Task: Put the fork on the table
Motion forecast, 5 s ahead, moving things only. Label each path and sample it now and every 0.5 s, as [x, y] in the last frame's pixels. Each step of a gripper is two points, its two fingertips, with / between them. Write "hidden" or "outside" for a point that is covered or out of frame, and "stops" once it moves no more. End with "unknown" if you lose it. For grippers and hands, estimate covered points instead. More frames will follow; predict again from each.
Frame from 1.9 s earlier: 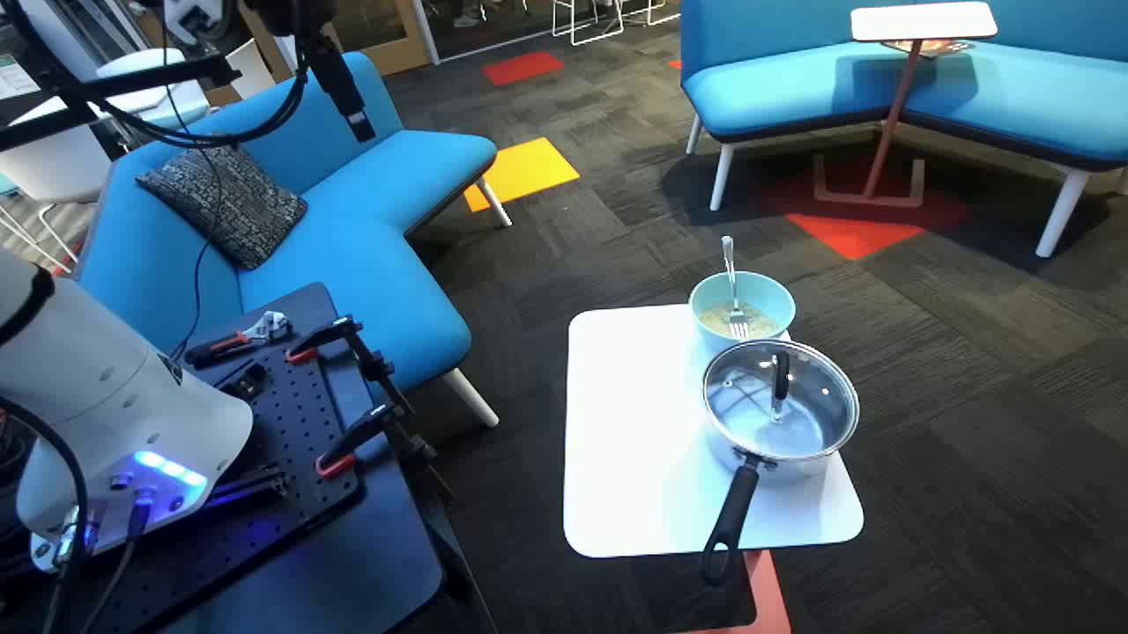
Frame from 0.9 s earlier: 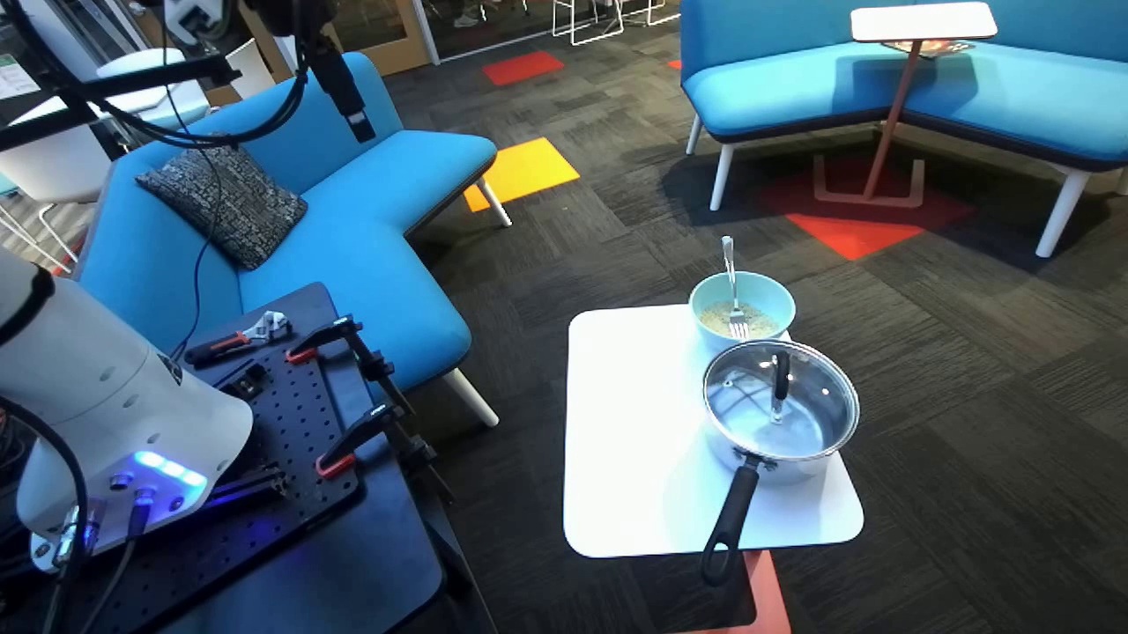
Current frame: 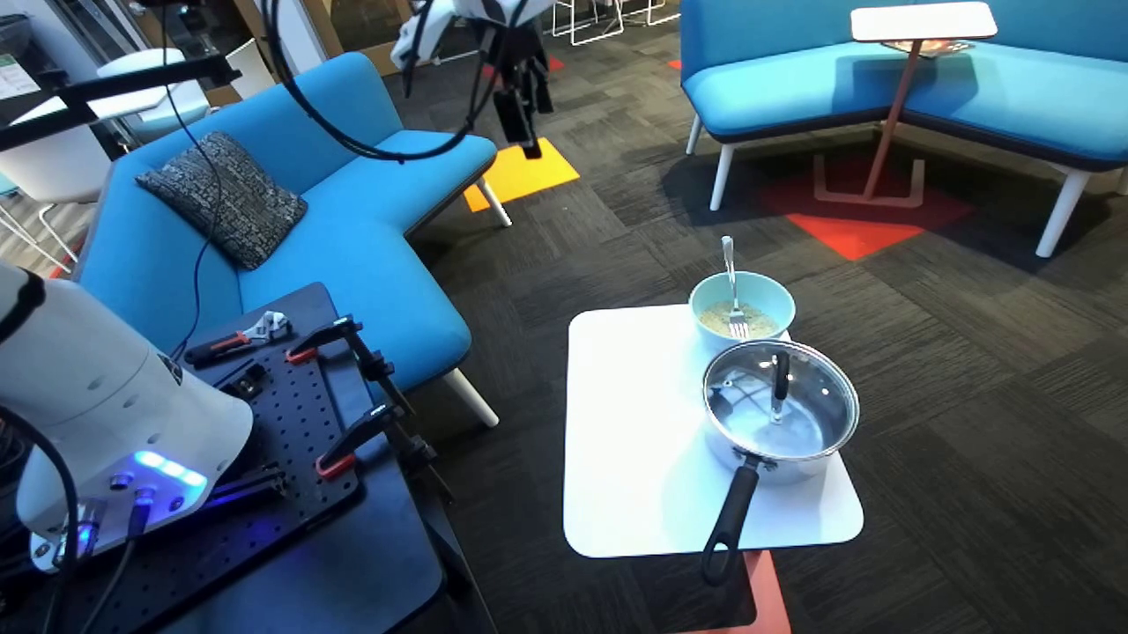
gripper: [536, 153]/[545, 111] [598, 196]/[623, 156] [607, 195]/[640, 156] [657, 243]/[702, 218] [671, 281]/[723, 272] [683, 271]/[737, 280] [690, 215]/[740, 235] [696, 203]/[747, 221] [707, 211]/[762, 218] [705, 226]/[760, 226] [704, 245]/[758, 243]

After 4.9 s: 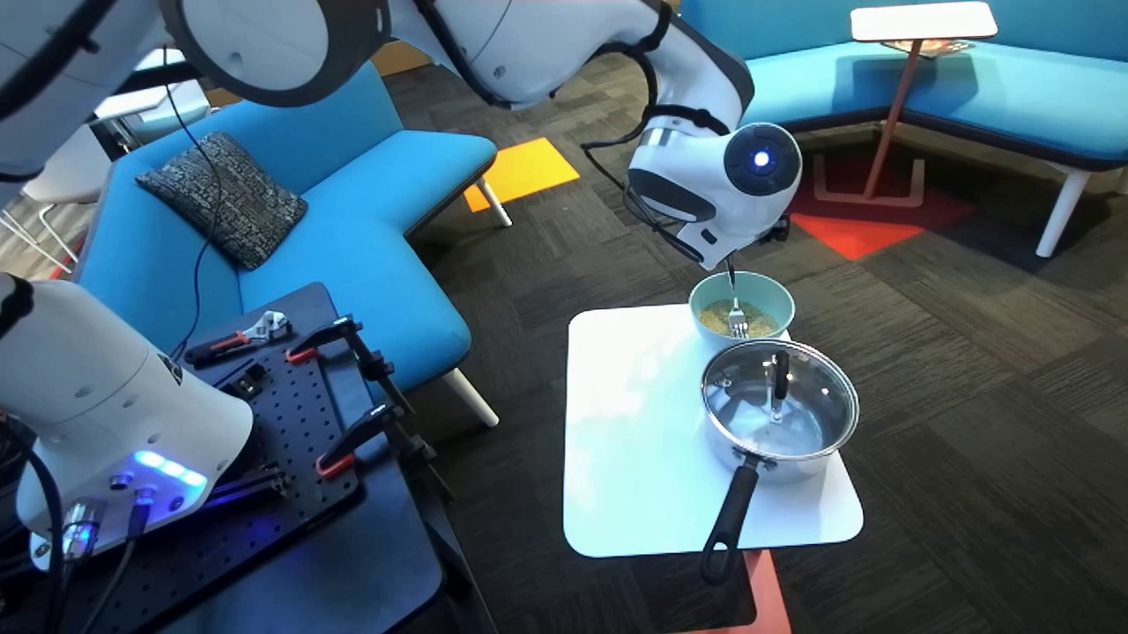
silver fork: [733, 291] [733, 291] [736, 286] [741, 273] [746, 260] [750, 246] [699, 266] [654, 291] [621, 320] [605, 350] [608, 363]
gripper: [704, 242]/[759, 241] [710, 257]/[746, 256] [729, 258]/[735, 258] [744, 255]/[746, 255] [747, 225]/[750, 225] [750, 192]/[753, 192] [717, 190]/[720, 190] [640, 259]/[642, 259] [628, 273]/[631, 274] [608, 316]/[610, 316] [605, 335]/[607, 335]

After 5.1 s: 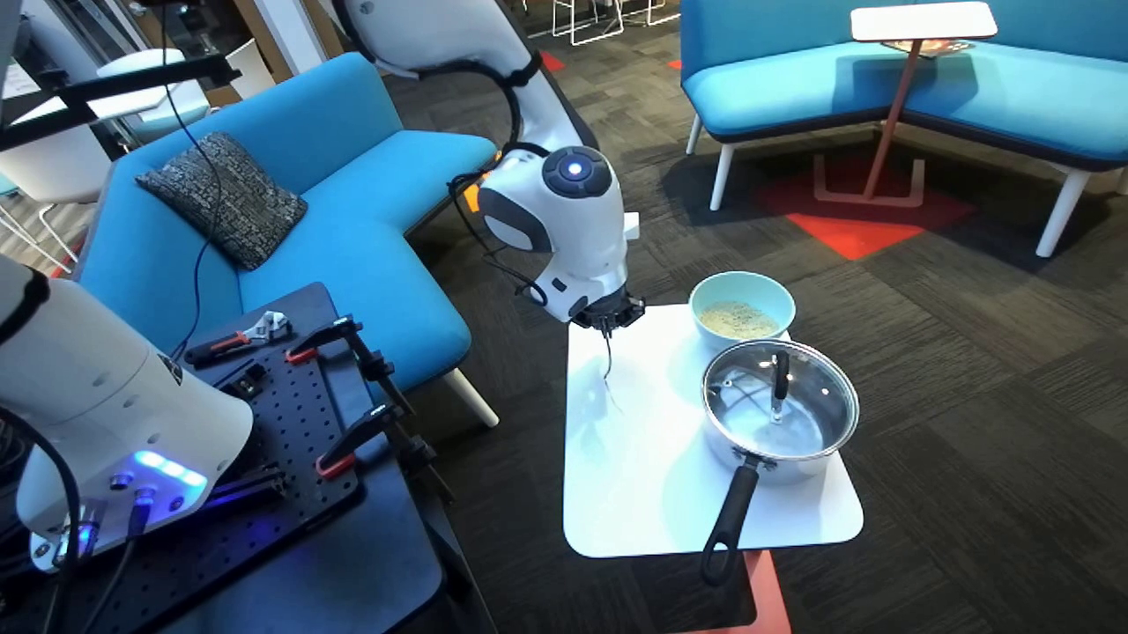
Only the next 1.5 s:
gripper: [607, 335]/[609, 335] [614, 341]/[617, 341] [603, 344]/[636, 341] [598, 333]/[651, 326]

